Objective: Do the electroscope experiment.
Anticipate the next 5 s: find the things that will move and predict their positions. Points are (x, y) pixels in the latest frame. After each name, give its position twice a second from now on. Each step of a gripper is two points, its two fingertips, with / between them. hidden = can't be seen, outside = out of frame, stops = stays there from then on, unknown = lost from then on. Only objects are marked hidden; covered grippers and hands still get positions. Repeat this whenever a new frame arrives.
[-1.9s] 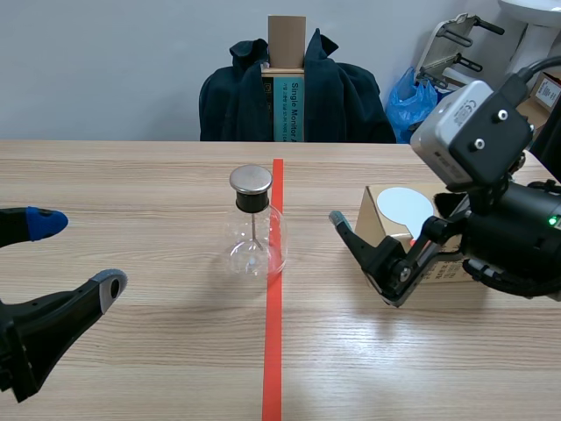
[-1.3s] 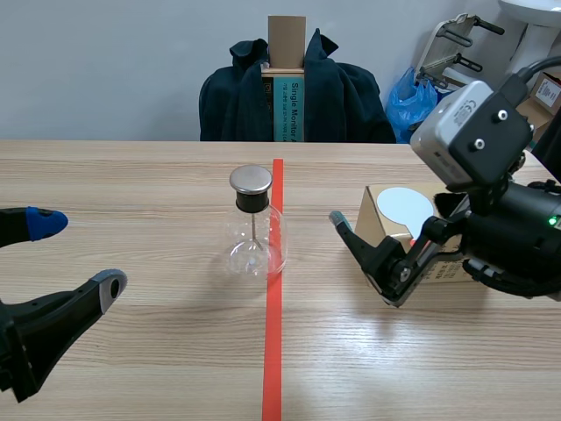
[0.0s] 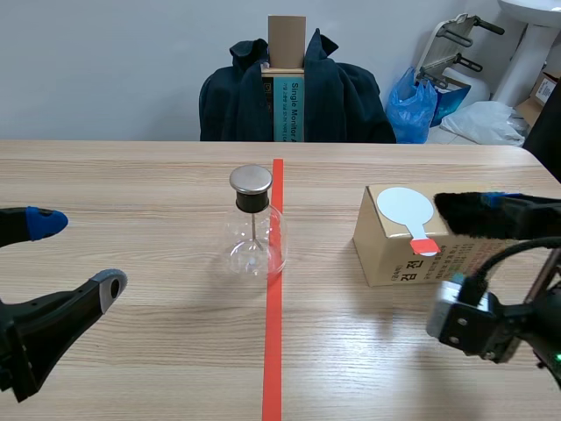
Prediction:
white round paddle with red-taped handle: (408, 214) (408, 214) (408, 214) (408, 214) (423, 200) (444, 180) hidden hidden (378, 46) (340, 96) (302, 146)
robot's left gripper: (61, 224)/(115, 271) (61, 224)/(115, 271) (61, 224)/(115, 271) (61, 224)/(115, 271) (61, 224)/(115, 271) (63, 227)/(116, 277) (94, 268)/(94, 268) (152, 255)/(152, 255) (215, 250)/(215, 250) stops
robot's right gripper: (455, 272)/(489, 198) (397, 268)/(424, 197) (409, 270)/(432, 203) (416, 247)/(422, 229) (423, 235)/(423, 234) (559, 106)/outside outside outside (397, 77)/(398, 75) (336, 145)/(336, 143) (325, 165)/(326, 164)

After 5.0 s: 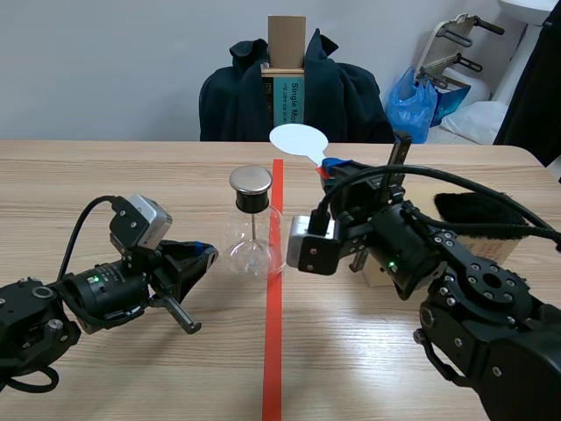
white round paddle with red-taped handle: (302, 146) (269, 159) (259, 164) (275, 158) (322, 147) (286, 156) (266, 165) (277, 162) (331, 146) hidden hidden
robot's left gripper: (212, 252)/(212, 252) (212, 252)/(212, 252) (211, 252)/(211, 252) (211, 252)/(211, 252) (211, 251)/(211, 251) (211, 252)/(211, 252) (211, 252)/(211, 252) (211, 252)/(211, 252) (211, 252)/(211, 252) (211, 252)/(211, 252) (194, 270)/(197, 274)
robot's right gripper: (325, 165)/(326, 164) (297, 177)/(298, 175) (288, 185)/(289, 184) (307, 176)/(307, 175) (343, 167)/(343, 165) (315, 175)/(315, 174) (290, 187)/(290, 186) (297, 183)/(298, 182) (351, 165)/(351, 164) (437, 41)/(438, 39) outside

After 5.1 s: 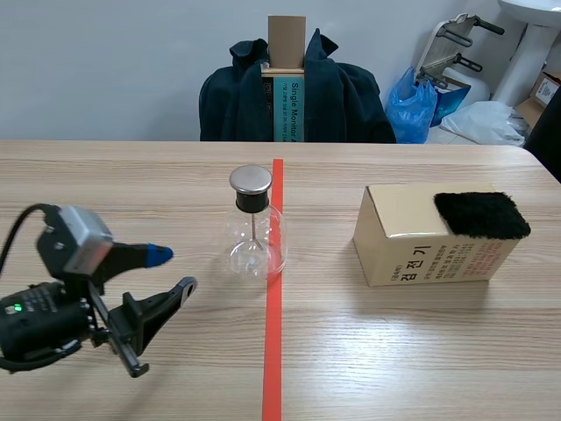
white round paddle with red-taped handle: hidden hidden (527, 202) (506, 205) (493, 212) (479, 219) (501, 218) (453, 221) (462, 219) (471, 217) (492, 201)
robot's left gripper: (172, 258)/(190, 278) (69, 191)/(123, 262) (56, 219)/(106, 298) (56, 222)/(106, 302) (56, 222)/(106, 302) (56, 223)/(106, 301) (56, 225)/(106, 304) stops
robot's right gripper: outside outside (548, 238)/(549, 237) (533, 228)/(534, 227) (509, 246)/(510, 245) (502, 247)/(503, 246) (521, 246)/(522, 245) (485, 248)/(486, 247) (503, 249)/(504, 248) (528, 248)/(529, 247) (496, 245)/(496, 244)

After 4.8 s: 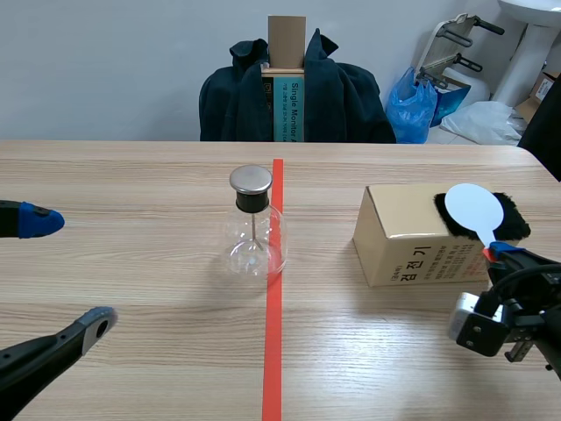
white round paddle with red-taped handle: (476, 216) (515, 179) hidden hidden hidden (334, 112) (322, 132) (293, 157) (271, 167) (278, 170) (298, 158)
robot's left gripper: (56, 226)/(106, 304) (56, 236)/(104, 314) (57, 252)/(57, 252) (140, 257)/(140, 257) (192, 253)/(192, 253) (198, 251)/(198, 251) stops
robot's right gripper: (494, 249)/(494, 248) (538, 208)/(539, 207) outside outside outside (396, 63)/(397, 61) (347, 166)/(347, 165) (325, 173)/(325, 172) (306, 187)/(306, 186) (306, 192)/(306, 191) (343, 174)/(344, 173)

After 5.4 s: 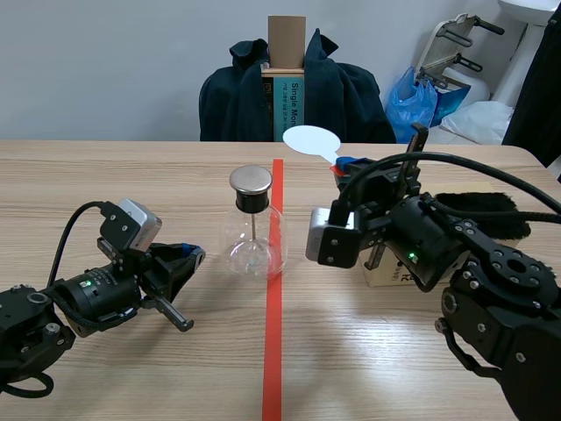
white round paddle with red-taped handle: (316, 146) (271, 163) (296, 156) (321, 149) (325, 149) (298, 158) (271, 168) (266, 170) (266, 170) (278, 165) (299, 157)
robot's right gripper: (339, 164)/(339, 163) (304, 181)/(304, 179) (298, 184)/(298, 183) (339, 166)/(339, 165) (346, 164)/(346, 163) (306, 181)/(306, 180) (300, 187)/(300, 186) (300, 187)/(300, 186) (300, 187)/(300, 186) (300, 187)/(300, 186) (333, 171)/(333, 170)

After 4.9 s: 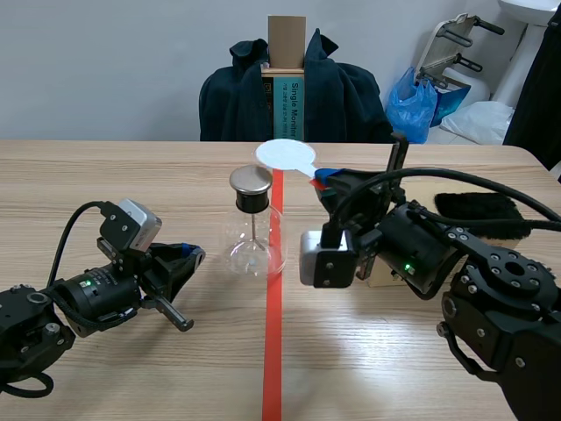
white round paddle with red-taped handle: (290, 160) (337, 146) (286, 162) (264, 172) (283, 163) (341, 146) (312, 156) (283, 166) (269, 170) (311, 147) (344, 115)
robot's right gripper: (318, 177)/(318, 176) (357, 164)/(357, 163) (316, 179)/(316, 178) (299, 189)/(299, 188) (313, 180)/(314, 179) (361, 164)/(361, 163) (337, 170)/(337, 169) (302, 186)/(303, 185) (296, 191)/(296, 190) (342, 168)/(343, 167) (372, 149)/(373, 148)

